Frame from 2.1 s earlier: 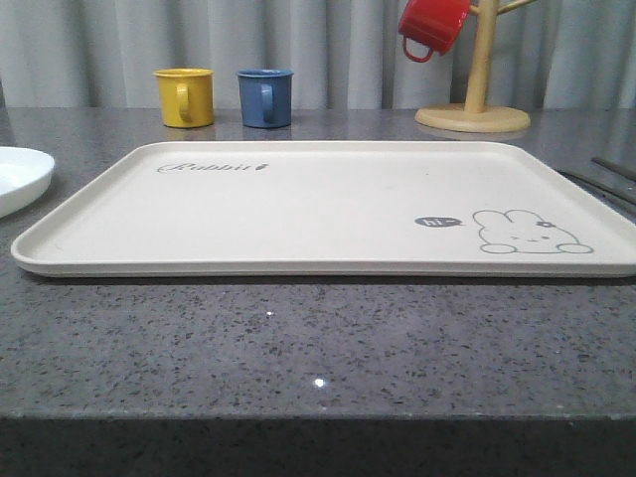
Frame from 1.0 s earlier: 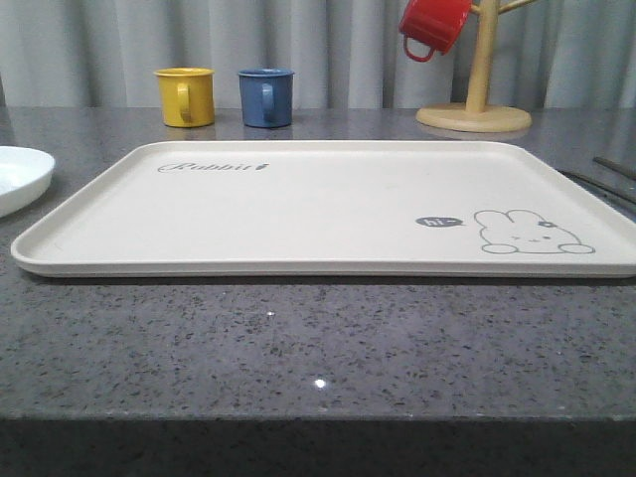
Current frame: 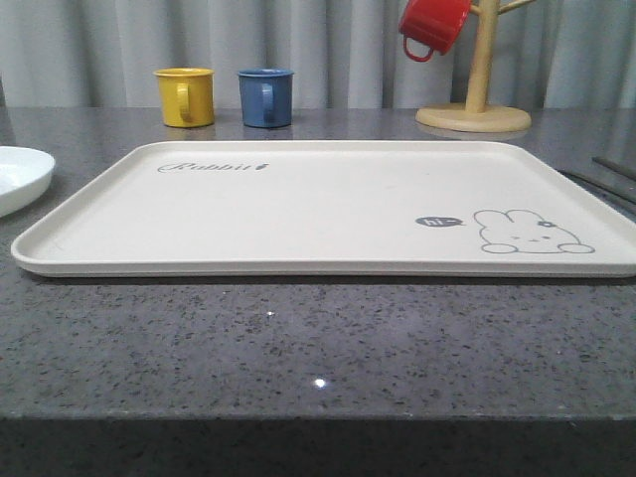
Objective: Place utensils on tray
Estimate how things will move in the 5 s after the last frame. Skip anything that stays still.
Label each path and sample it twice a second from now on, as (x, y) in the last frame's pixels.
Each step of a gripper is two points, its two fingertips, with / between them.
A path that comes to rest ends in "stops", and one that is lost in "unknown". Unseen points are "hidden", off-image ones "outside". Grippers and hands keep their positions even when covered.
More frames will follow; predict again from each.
white plate: (18, 179) (18, 179) (18, 179) (18, 179) (18, 179) (21, 178) (41, 167) (144, 110) (219, 182) (225, 198) (225, 198)
left gripper: outside outside outside outside outside outside outside (78, 84)/(64, 93) (137, 161)/(122, 169) (155, 165)/(113, 182) (122, 35)/(59, 37)

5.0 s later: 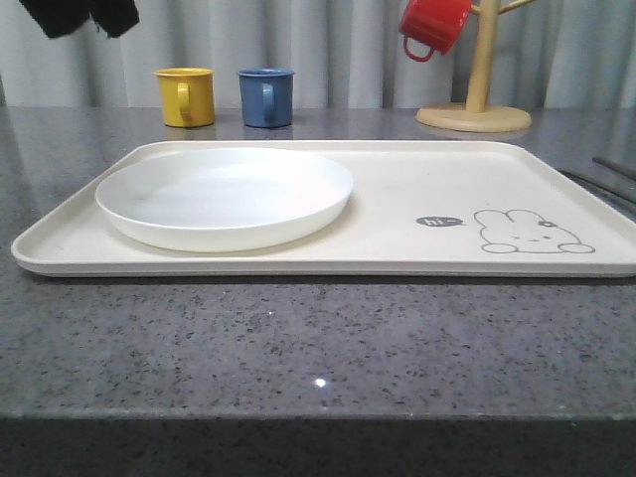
metal fork: (610, 191) (610, 191) (610, 191) (610, 191) (610, 191) (610, 190) (610, 186) (606, 162) (512, 92) (437, 172) (433, 188)
right gripper: outside outside outside outside (626, 175)/(634, 179) (624, 187)/(634, 192) (622, 203)/(634, 208) (629, 180)/(634, 183) (461, 76)/(478, 82) (415, 162)/(431, 165) (438, 129)/(463, 132)

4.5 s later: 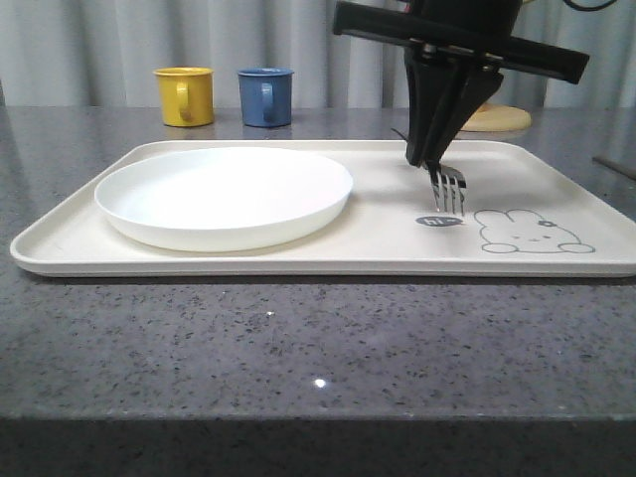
metal fork: (436, 173) (433, 188) (430, 204) (429, 210) stops
pair of metal chopsticks: (620, 170) (620, 170) (620, 170) (620, 170) (620, 170) (620, 170) (620, 170) (620, 170) (620, 166) (617, 151) (615, 136)
right gripper: (414, 163)/(430, 166) (438, 129)/(463, 131) (463, 94)/(496, 96) outside outside outside outside outside outside outside outside

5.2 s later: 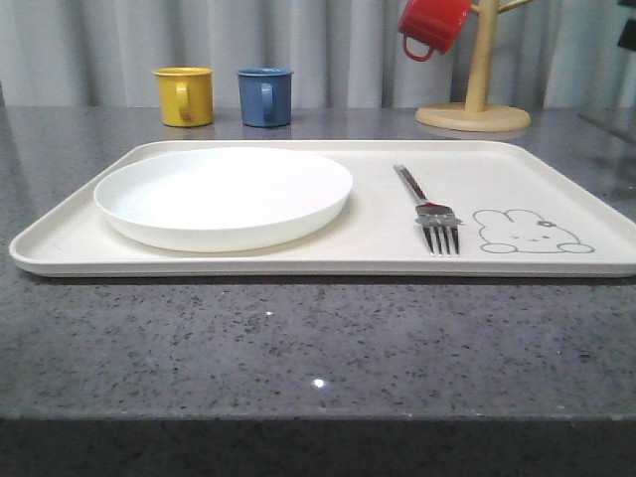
pair of metal chopsticks: (614, 131) (512, 139) (498, 174) (484, 209) stops
right gripper: outside (507, 139)/(530, 145) (501, 167)/(534, 173) (499, 190)/(542, 196) outside outside outside outside outside outside outside

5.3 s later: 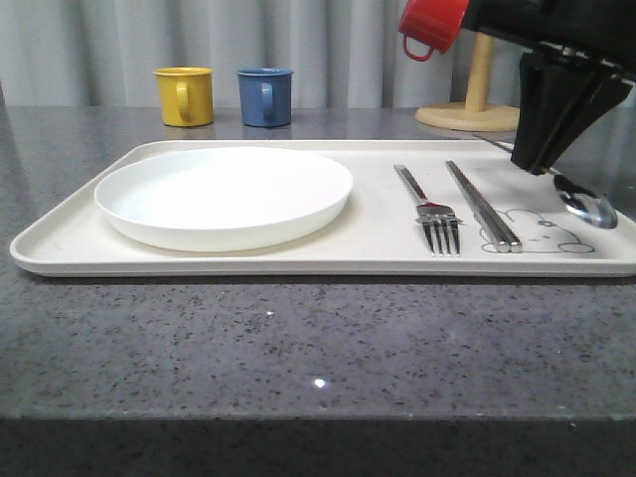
metal spoon: (559, 182) (565, 194) (571, 206) (575, 216) stops
right gripper: (520, 165)/(538, 172) (548, 113)/(571, 120) (577, 62)/(603, 69) (599, 22)/(629, 29) outside outside outside outside outside outside outside

